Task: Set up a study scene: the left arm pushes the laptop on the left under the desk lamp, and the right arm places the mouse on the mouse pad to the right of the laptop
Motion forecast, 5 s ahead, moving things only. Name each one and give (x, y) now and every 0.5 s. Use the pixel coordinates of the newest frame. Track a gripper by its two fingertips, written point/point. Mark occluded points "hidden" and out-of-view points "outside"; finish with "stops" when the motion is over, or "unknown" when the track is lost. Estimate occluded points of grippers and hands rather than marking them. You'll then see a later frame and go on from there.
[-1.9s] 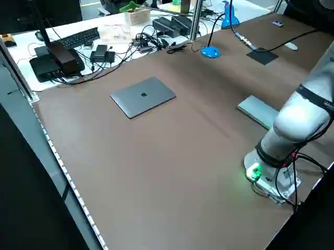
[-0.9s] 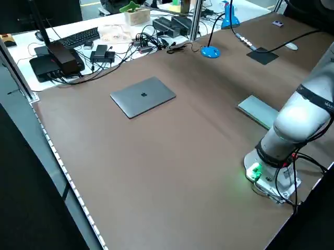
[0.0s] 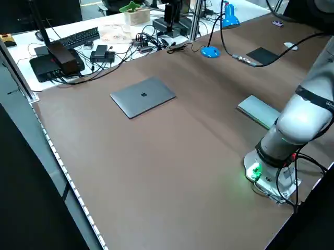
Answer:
gray closed laptop: (143, 97) (143, 97) (143, 97) (143, 97) (143, 97) (143, 97) (143, 97) (144, 96) (148, 94) (154, 90) (161, 86)
white computer mouse: (291, 46) hidden hidden hidden hidden (290, 45) (287, 42) (284, 39) hidden hidden hidden
left gripper: (168, 32)/(170, 32) (147, 60)/(149, 60) (125, 88)/(128, 87) (122, 98)/(125, 97) (122, 105)/(124, 104) (122, 111)/(124, 110) (122, 112)/(124, 111) (122, 113)/(124, 112) (126, 111)/(128, 110) (135, 107)/(137, 106) (143, 103)/(145, 102)
right gripper: outside outside outside outside outside (287, 46)/(293, 44) (284, 43)/(290, 41) (281, 40)/(286, 37) (276, 41)/(281, 38) (269, 46)/(275, 43) (262, 50)/(268, 48)

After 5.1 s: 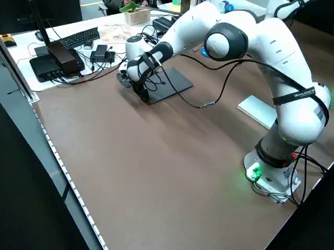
gray closed laptop: (162, 85) (173, 82) (183, 78) (194, 74) (205, 71) (213, 69) (218, 67) (223, 66) (226, 65) (228, 65) (230, 65)
left gripper: (146, 102)/(148, 101) (158, 98)/(160, 97) (170, 93)/(172, 92) (182, 89)/(184, 88) (195, 85)/(197, 84) (205, 82)/(207, 81) (211, 80)/(213, 79) (216, 79)/(218, 78) (219, 78)/(222, 77) (216, 77)/(223, 75) (210, 75)/(218, 72)

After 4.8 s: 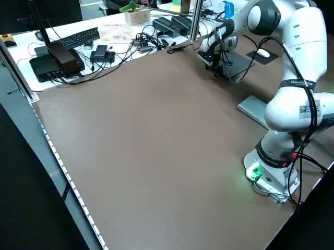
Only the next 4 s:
left gripper: (215, 77)/(224, 74) (204, 71)/(209, 67) (187, 59)/(196, 56) (172, 46)/(186, 44) (165, 33)/(181, 30) outside outside outside outside

